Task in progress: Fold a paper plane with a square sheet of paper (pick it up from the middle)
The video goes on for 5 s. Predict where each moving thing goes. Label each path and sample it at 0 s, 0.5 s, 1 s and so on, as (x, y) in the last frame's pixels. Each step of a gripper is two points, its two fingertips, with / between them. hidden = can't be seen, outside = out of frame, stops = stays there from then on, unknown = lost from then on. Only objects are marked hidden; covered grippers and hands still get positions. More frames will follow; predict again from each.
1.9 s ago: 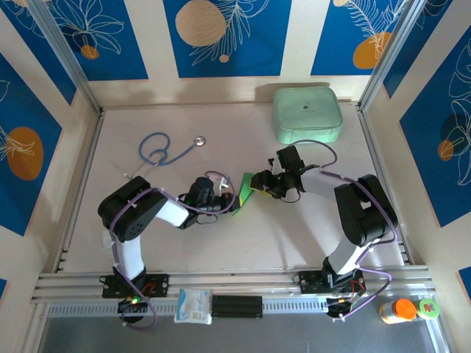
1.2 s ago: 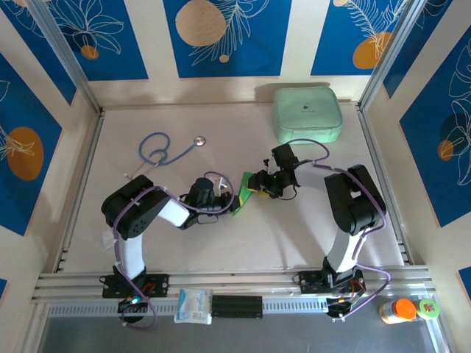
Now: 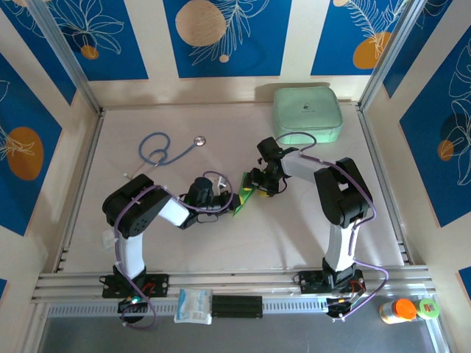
robot's right gripper: (247, 190)/(260, 194) (250, 188)/(262, 193) (244, 183)/(251, 186) (240, 186)/(246, 189) (241, 188)/(247, 191) (241, 186)/(246, 189) (239, 188)/(245, 191) (240, 187)/(246, 190) (240, 191)/(245, 194) stops

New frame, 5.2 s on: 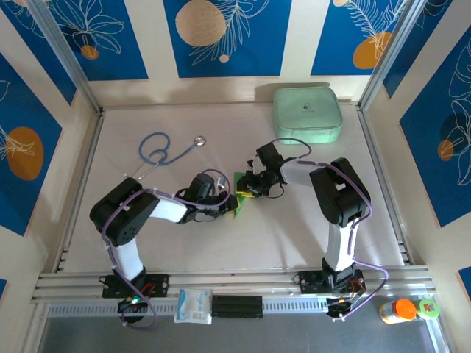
robot's right gripper: (238, 192)/(242, 194) (237, 191)/(242, 193) (237, 187)/(243, 190) (246, 184)/(256, 187) (243, 191)/(253, 192) (241, 193)/(254, 192) (240, 193)/(253, 192) (240, 187)/(251, 188) (240, 190)/(250, 191) stops

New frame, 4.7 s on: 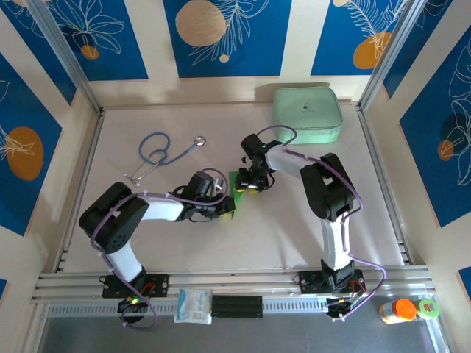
robot's left gripper: (231, 209)/(235, 207) (231, 205)/(236, 203) (232, 204)/(237, 202) (233, 206)/(236, 204) (232, 205)/(233, 204) (232, 204)/(233, 204) (232, 204)/(233, 204) (232, 205)/(233, 204) (230, 205)/(232, 204) (235, 197)/(237, 196) (237, 205)/(238, 205)
robot's right gripper: (240, 191)/(250, 192) (240, 191)/(250, 192) (239, 191)/(250, 192) (238, 191)/(250, 192) (239, 189)/(250, 190) (240, 183)/(245, 185) (233, 192)/(235, 193) stops

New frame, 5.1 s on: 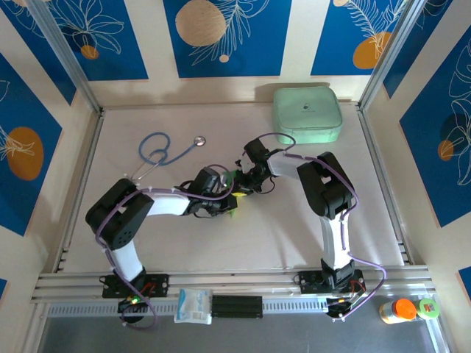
robot's left gripper: (237, 207)/(238, 206) (237, 209)/(238, 208) (238, 207)/(239, 207) (235, 213)/(236, 213) (235, 213)/(236, 213) (236, 214)/(237, 214) (239, 202)/(239, 202) (236, 207)/(237, 207) (236, 213)/(236, 213) (229, 221)/(230, 221) (233, 203)/(233, 203)

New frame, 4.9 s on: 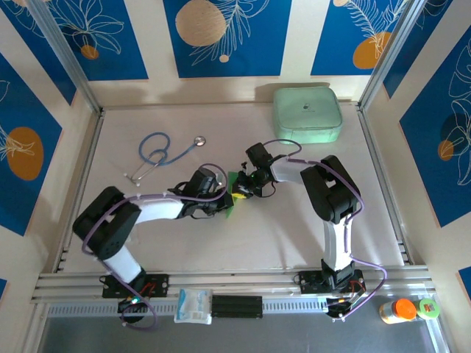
robot's left gripper: (232, 203)/(233, 203) (235, 202)/(235, 202) (230, 212)/(230, 212) (232, 204)/(232, 204) (231, 207)/(231, 207) (231, 207)/(231, 207) (231, 208)/(231, 207) (231, 208)/(231, 208) (231, 208)/(231, 208) (231, 212)/(231, 211) (203, 190)/(219, 185)
robot's right gripper: (235, 195)/(237, 196) (235, 195)/(237, 196) (235, 195)/(237, 196) (235, 195)/(237, 196) (234, 195)/(236, 196) (234, 193)/(236, 193) (235, 197)/(236, 197) (241, 184)/(242, 184) (248, 175)/(249, 176) (250, 171)/(251, 172) (256, 157)/(266, 160)

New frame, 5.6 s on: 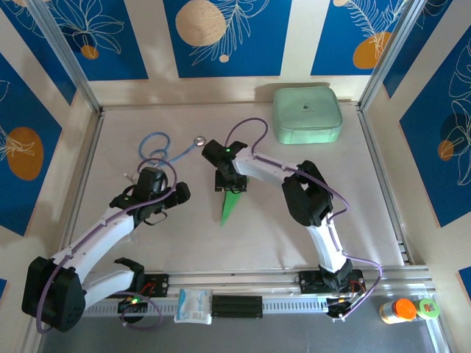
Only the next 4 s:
green folded paper: (232, 196) (232, 196) (231, 198) (235, 196) (212, 191) (209, 195) stops
robot's left gripper: (160, 201)/(184, 191) (160, 202)/(184, 194) (162, 203)/(186, 195) (162, 203)/(184, 194) (161, 202)/(181, 191) (186, 201)/(195, 194) (196, 199)/(201, 194) (202, 196)/(202, 196) (203, 194)/(204, 194)
robot's right gripper: (226, 189)/(240, 188) (231, 191)/(244, 190) (234, 193)/(243, 193) (241, 191)/(242, 191) (216, 183)/(216, 183) (216, 192)/(217, 192) (216, 194)/(217, 194) (217, 194)/(218, 194) (219, 193)/(221, 194)

